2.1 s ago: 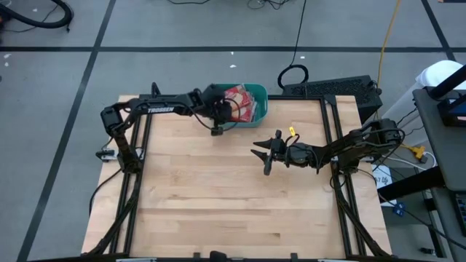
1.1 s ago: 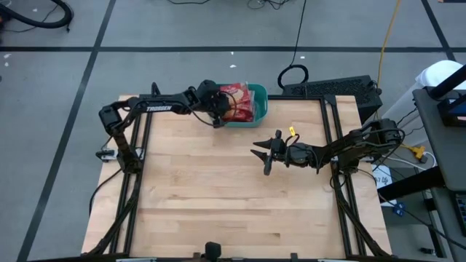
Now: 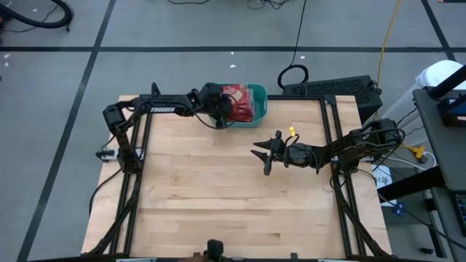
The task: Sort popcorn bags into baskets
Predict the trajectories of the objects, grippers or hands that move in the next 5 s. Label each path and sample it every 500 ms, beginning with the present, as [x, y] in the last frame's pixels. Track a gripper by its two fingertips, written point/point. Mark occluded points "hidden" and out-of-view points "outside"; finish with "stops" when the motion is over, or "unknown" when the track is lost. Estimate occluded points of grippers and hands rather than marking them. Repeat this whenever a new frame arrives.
robot's left gripper: [232, 108]/[233, 111] [233, 112]/[233, 115] [230, 110]/[230, 113] [229, 107]/[229, 110] [224, 110]/[224, 112] [209, 128]/[210, 131] [204, 142]/[204, 144] stops
robot's right gripper: [251, 150]/[253, 144] [251, 150]/[253, 145] [251, 150]/[253, 144] [251, 150]/[253, 144] [251, 150]/[253, 145] [255, 147]/[255, 146] [269, 148]/[269, 148] [280, 145]/[280, 145] [284, 153]/[284, 153] [290, 153]/[290, 153] [291, 154]/[291, 154]

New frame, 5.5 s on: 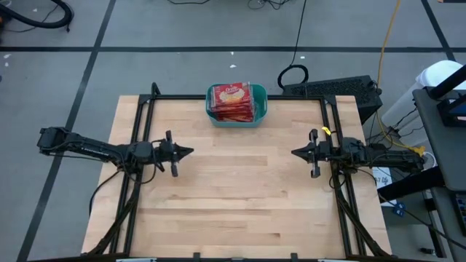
robot's left gripper: [194, 150]/[194, 150] [193, 151]/[193, 151] [190, 154]/[190, 154] [187, 153]/[187, 153] [185, 152]/[185, 152] [183, 156]/[183, 156] [182, 162]/[182, 162] stops

